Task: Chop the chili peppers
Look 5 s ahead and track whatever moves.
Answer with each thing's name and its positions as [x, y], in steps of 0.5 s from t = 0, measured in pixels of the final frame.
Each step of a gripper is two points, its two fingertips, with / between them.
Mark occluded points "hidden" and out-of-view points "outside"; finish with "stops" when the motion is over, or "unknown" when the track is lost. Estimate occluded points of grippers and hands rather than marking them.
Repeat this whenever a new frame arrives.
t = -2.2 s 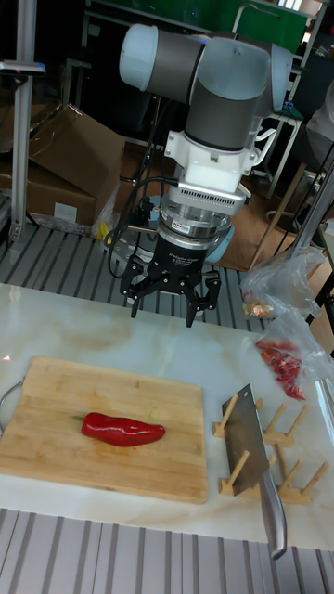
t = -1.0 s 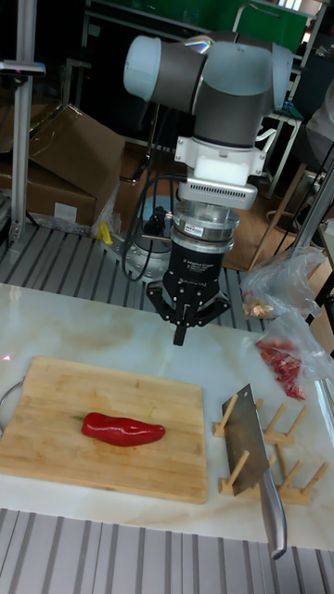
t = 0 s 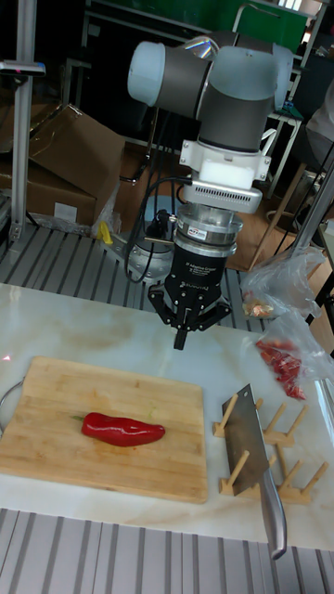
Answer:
black two-finger gripper: [176, 348]/[181, 349] [179, 352]/[183, 353] [181, 354]/[185, 355] [180, 359]/[184, 360] [183, 363]/[188, 364] [187, 362]/[191, 363] [190, 359]/[195, 360] stops

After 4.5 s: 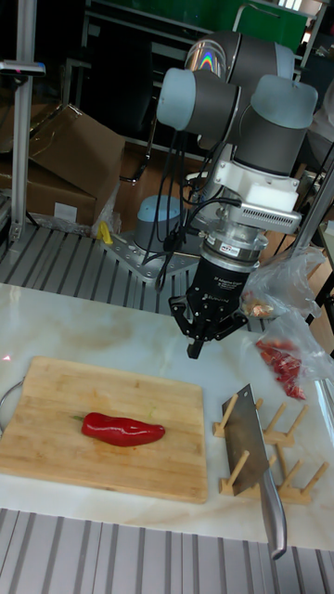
black two-finger gripper: [190, 357]/[195, 358] [191, 357]/[196, 358] [192, 357]/[197, 358] [194, 357]/[198, 358] [196, 356]/[200, 357] [198, 355]/[203, 355] [200, 355]/[204, 355] [201, 355]/[205, 356] [202, 356]/[207, 357] [204, 357]/[208, 358] [205, 358]/[209, 359]

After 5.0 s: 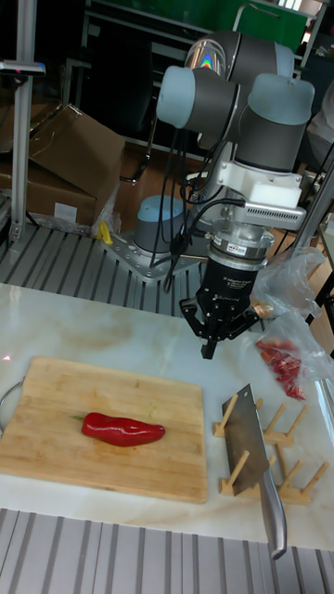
black two-finger gripper: [205, 358]/[209, 359] [208, 363]/[213, 363] [210, 368]/[214, 369] [209, 373]/[214, 374] [205, 374]/[210, 374] [200, 369]/[205, 370] [195, 364]/[200, 365] [190, 359]/[195, 359] [195, 360]/[200, 361] [200, 362]/[204, 362] [202, 364]/[206, 365]

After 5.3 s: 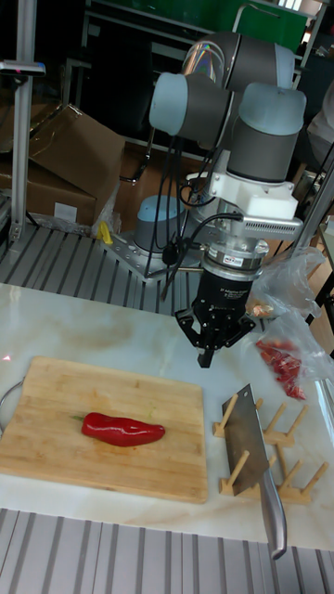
black two-finger gripper: [202, 366]/[207, 367] [206, 372]/[211, 373] [211, 379]/[215, 379] [214, 384]/[219, 384] [213, 380]/[218, 381] [213, 377]/[217, 378] [217, 379]/[221, 380] [240, 399]/[244, 400] [248, 409]/[255, 411] [245, 412]/[256, 414] [248, 420]/[262, 423]

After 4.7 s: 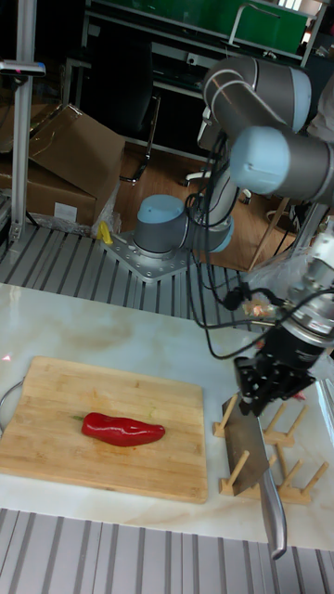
black two-finger gripper: [244, 413]/[257, 416] [251, 425]/[265, 428] [258, 437]/[273, 440] [262, 446]/[279, 451] [260, 449]/[276, 453] [257, 451]/[274, 456] [255, 453]/[271, 457] [253, 455]/[267, 459] [250, 456]/[259, 459] [246, 457]/[251, 459] [243, 457]/[248, 459]

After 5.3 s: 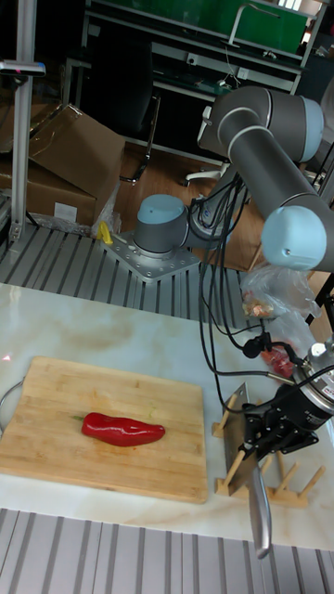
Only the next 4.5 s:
steel cleaver: [246, 463] [242, 463] [237, 462] stops
black two-finger gripper: [242, 457]/[246, 459] [238, 455]/[243, 457] [234, 454]/[239, 456] stops

